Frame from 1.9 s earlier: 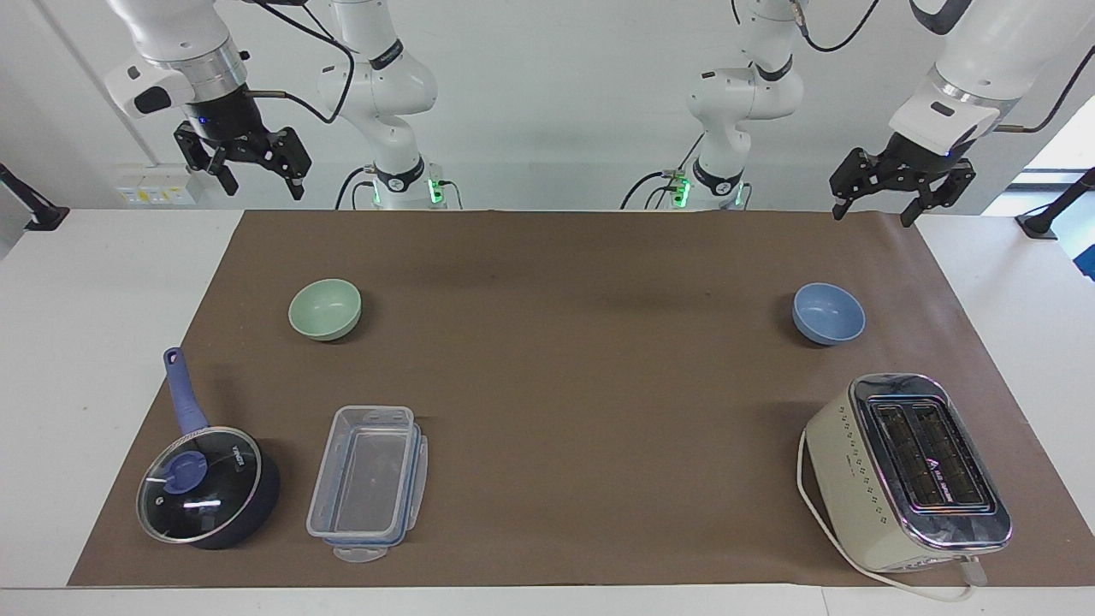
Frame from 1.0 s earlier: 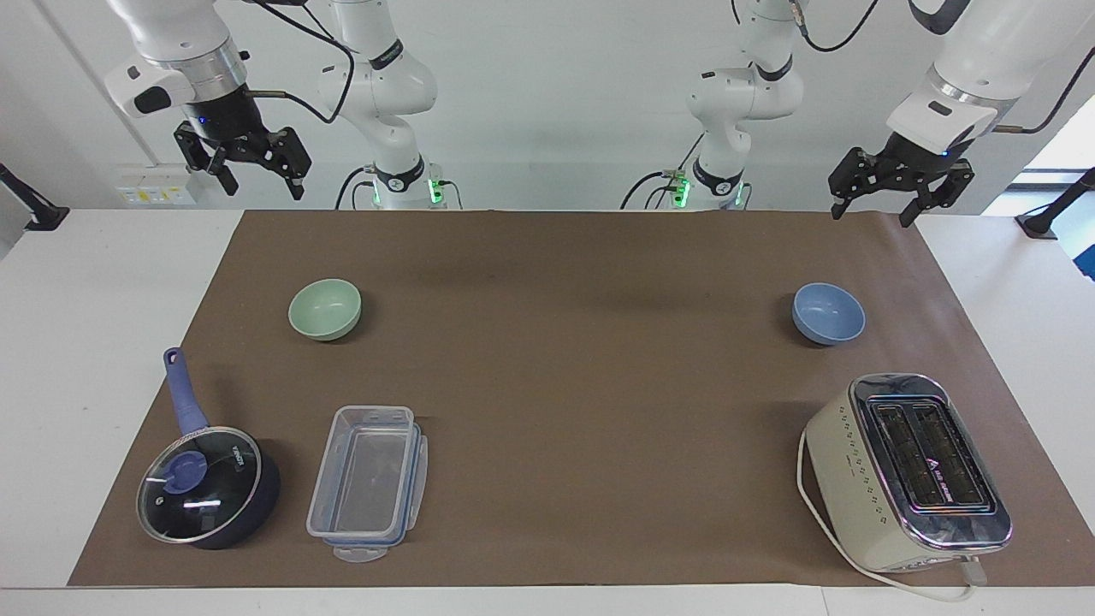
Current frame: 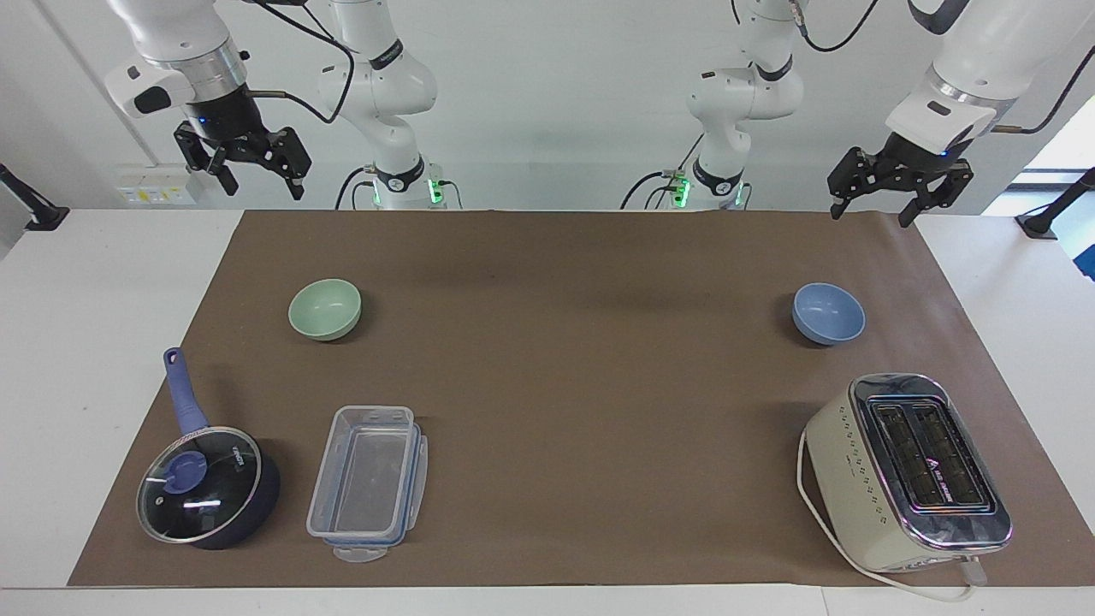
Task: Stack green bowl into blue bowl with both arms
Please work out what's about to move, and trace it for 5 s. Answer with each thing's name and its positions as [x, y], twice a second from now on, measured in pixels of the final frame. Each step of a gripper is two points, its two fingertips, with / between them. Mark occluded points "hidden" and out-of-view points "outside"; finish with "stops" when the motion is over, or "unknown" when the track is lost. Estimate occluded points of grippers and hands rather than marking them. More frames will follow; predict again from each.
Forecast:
robot's left gripper: [840, 215]/[903, 221] [839, 214]/[902, 221] [838, 214]/[901, 221] [838, 214]/[901, 221] [832, 214]/[895, 222] [857, 229]/[918, 235] [861, 267]/[916, 275] [852, 289]/[901, 297] [848, 303]/[893, 311] [845, 323]/[888, 330] [854, 329]/[875, 332]

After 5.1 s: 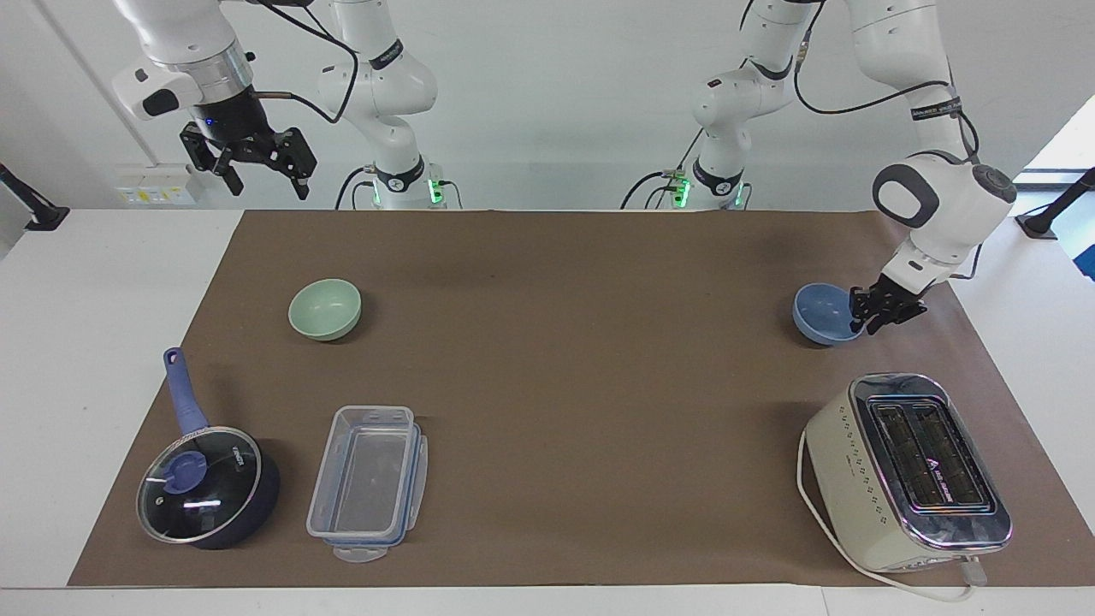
blue bowl: [828, 313] [833, 322] [819, 313] [761, 311] [677, 311] [600, 305] [583, 306] stops
robot's left gripper: [857, 330]/[872, 332] [864, 331]/[866, 331] [851, 324]/[853, 325] [792, 324]/[795, 325] [705, 322]/[707, 322] [629, 313]/[631, 314] [613, 315]/[615, 315] [606, 309]/[631, 312] [668, 274]/[716, 279] [789, 225]/[848, 235] [832, 212]/[898, 223]
robot's right gripper: [240, 191]/[302, 195] [240, 191]/[301, 195] [240, 190]/[301, 194] [240, 189]/[301, 193] [240, 189]/[301, 193] [239, 189]/[300, 193] [239, 189]/[300, 193] [241, 189]/[302, 193] [252, 239]/[309, 239] [248, 308]/[300, 302] [271, 323]/[318, 315]

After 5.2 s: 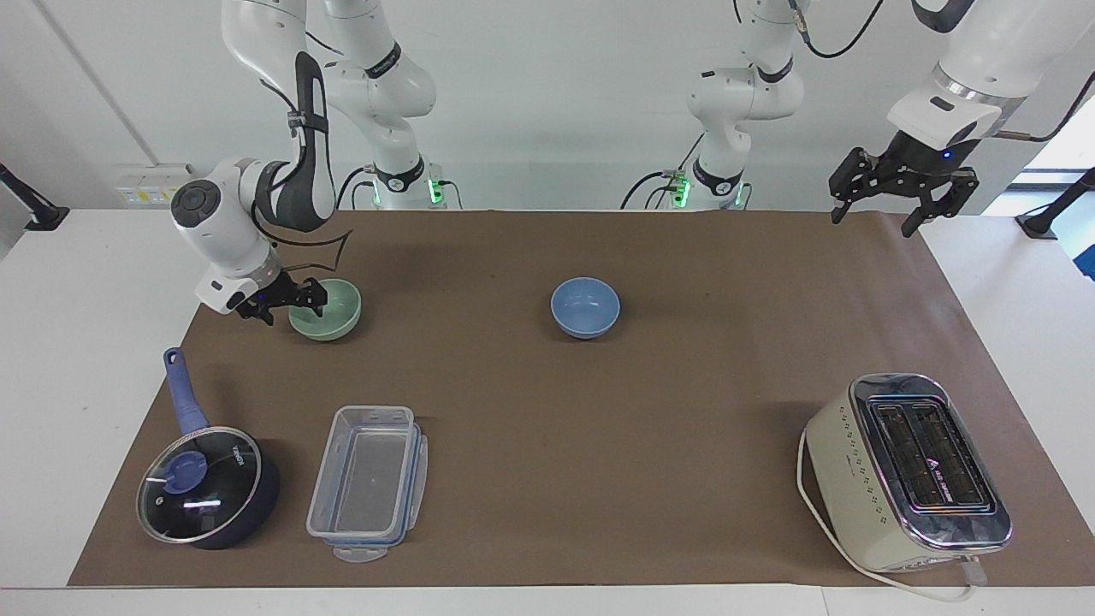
green bowl: [325, 310] [325, 311] [322, 305] [337, 288] [407, 275] [505, 267] [570, 273] [587, 283] [589, 291] stops
robot's left gripper: [840, 219]/[906, 230] [836, 216]/[900, 228] [825, 221]/[886, 232] stops
robot's right gripper: [272, 322]/[318, 314] [283, 322]/[302, 320] [288, 319]/[291, 318] [290, 296]/[293, 295] [367, 285]/[370, 284] [468, 270]/[470, 270] [545, 277]/[547, 277] [553, 287]/[556, 286] [556, 298]/[558, 297] stops

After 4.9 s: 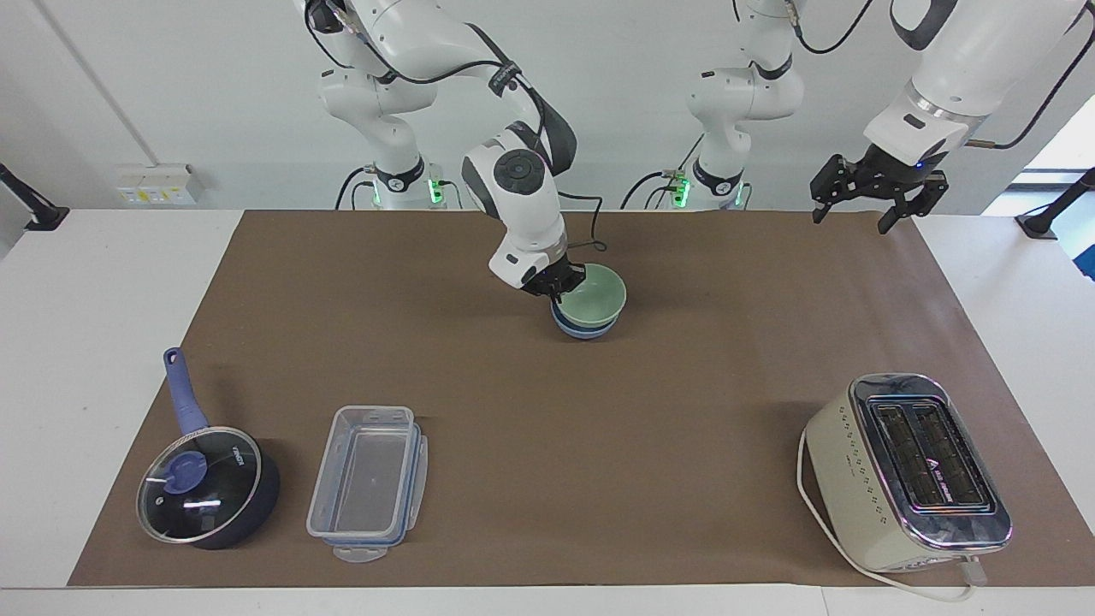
robot's right gripper: [555, 301]/[557, 301] [555, 303]/[557, 303] [554, 303]/[556, 302] [554, 302]/[556, 302] [546, 303]/[565, 301] [520, 301]/[567, 296] [427, 296]/[481, 299] [374, 247]/[430, 257] [273, 199]/[331, 211] [244, 187]/[303, 197] [238, 181]/[296, 186]

